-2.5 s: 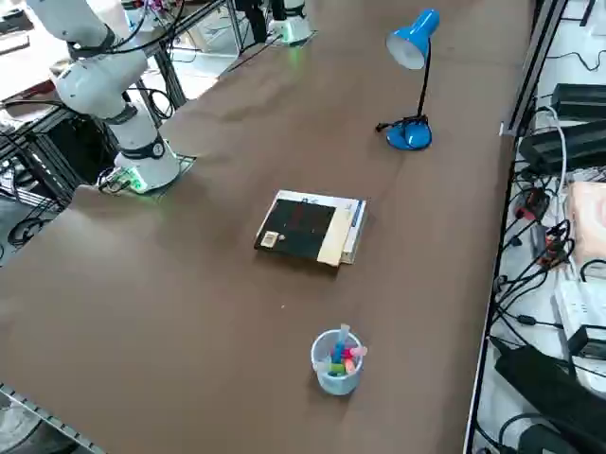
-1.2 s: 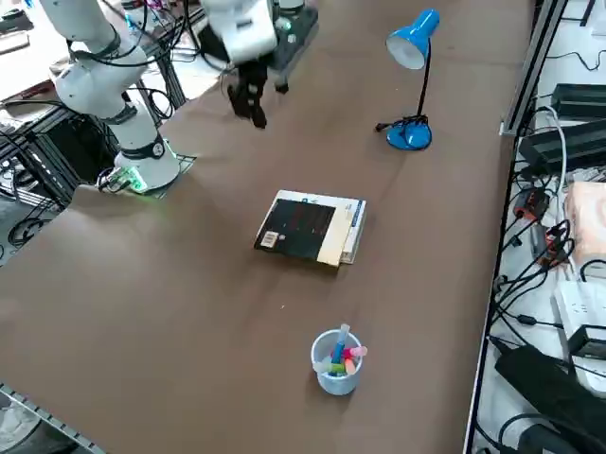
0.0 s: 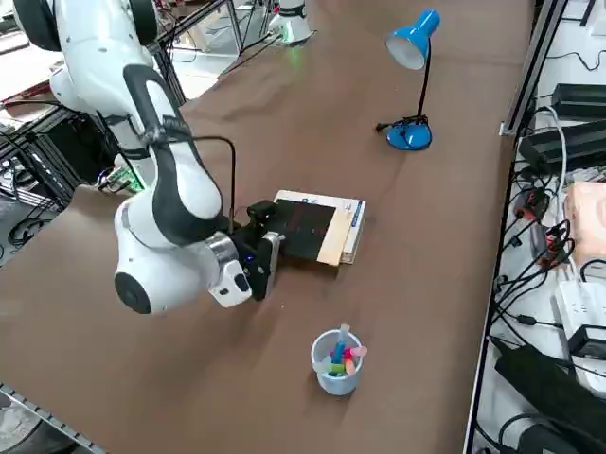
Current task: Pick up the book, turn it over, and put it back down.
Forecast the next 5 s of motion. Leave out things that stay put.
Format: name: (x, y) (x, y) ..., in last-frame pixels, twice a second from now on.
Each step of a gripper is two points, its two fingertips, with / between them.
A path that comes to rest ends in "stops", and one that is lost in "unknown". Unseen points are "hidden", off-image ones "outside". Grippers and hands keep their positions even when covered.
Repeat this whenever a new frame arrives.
dark book with beige band: (304, 232) (304, 232) (304, 232) (304, 232) (304, 232) (304, 231) (305, 228) (305, 224) (302, 214) (300, 197) (310, 177)
gripper: (282, 244)/(287, 211) (286, 257)/(288, 224) (284, 264)/(287, 235) (287, 263)/(292, 236) (294, 257)/(298, 231) (294, 257)/(298, 235) (296, 250)/(298, 239) (295, 241)/(295, 238) (297, 222)/(298, 218) (293, 194)/(294, 189) (304, 163)/(304, 159)

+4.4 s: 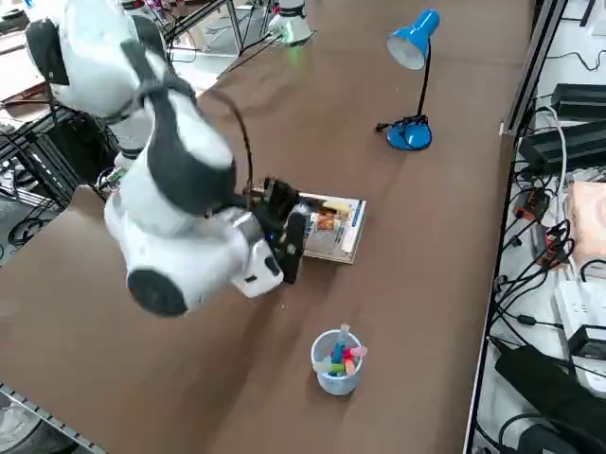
dark book with beige band: (297, 201) (307, 182) (317, 163) (325, 159) (332, 171) (324, 183) (320, 191) (318, 196) (317, 201) (316, 205) (315, 209)
gripper: (293, 202)/(294, 198) (299, 173)/(300, 168) (324, 130)/(324, 128) (345, 121)/(344, 122) (343, 132)/(342, 134) (329, 155)/(329, 157) (319, 160)/(319, 162) (321, 166)/(321, 169) (324, 173)/(325, 175) (323, 178)/(324, 181) (319, 181)/(319, 184)

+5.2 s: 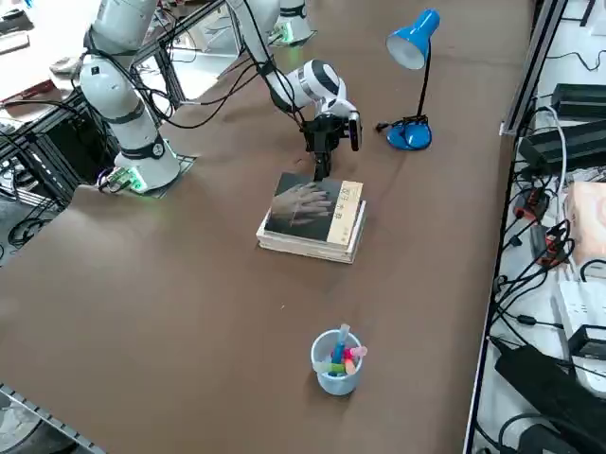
gripper: (319, 182)/(319, 184) (318, 184)/(319, 186) (317, 187)/(318, 189) (317, 182)/(320, 194) (317, 176)/(322, 195) (319, 170)/(325, 190) (317, 172)/(326, 188) (313, 178)/(323, 192) (314, 176)/(324, 188) (314, 176)/(326, 187) (319, 152)/(332, 159)

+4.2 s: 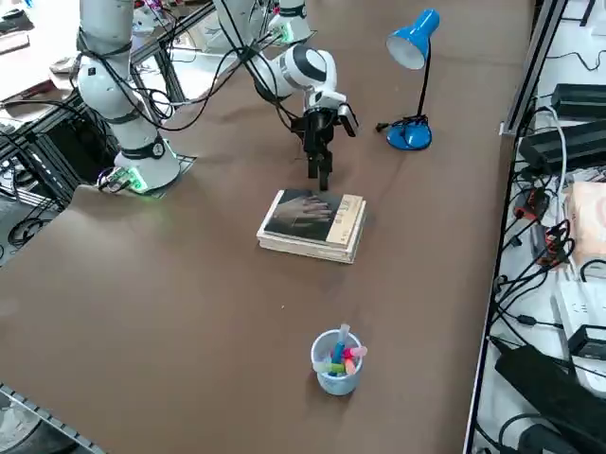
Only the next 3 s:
gripper: (313, 178)/(324, 190) (315, 168)/(328, 178) (321, 132)/(334, 135) (312, 93)/(323, 86) (301, 68)/(314, 48) (283, 49)/(300, 28) (261, 45)/(281, 23)

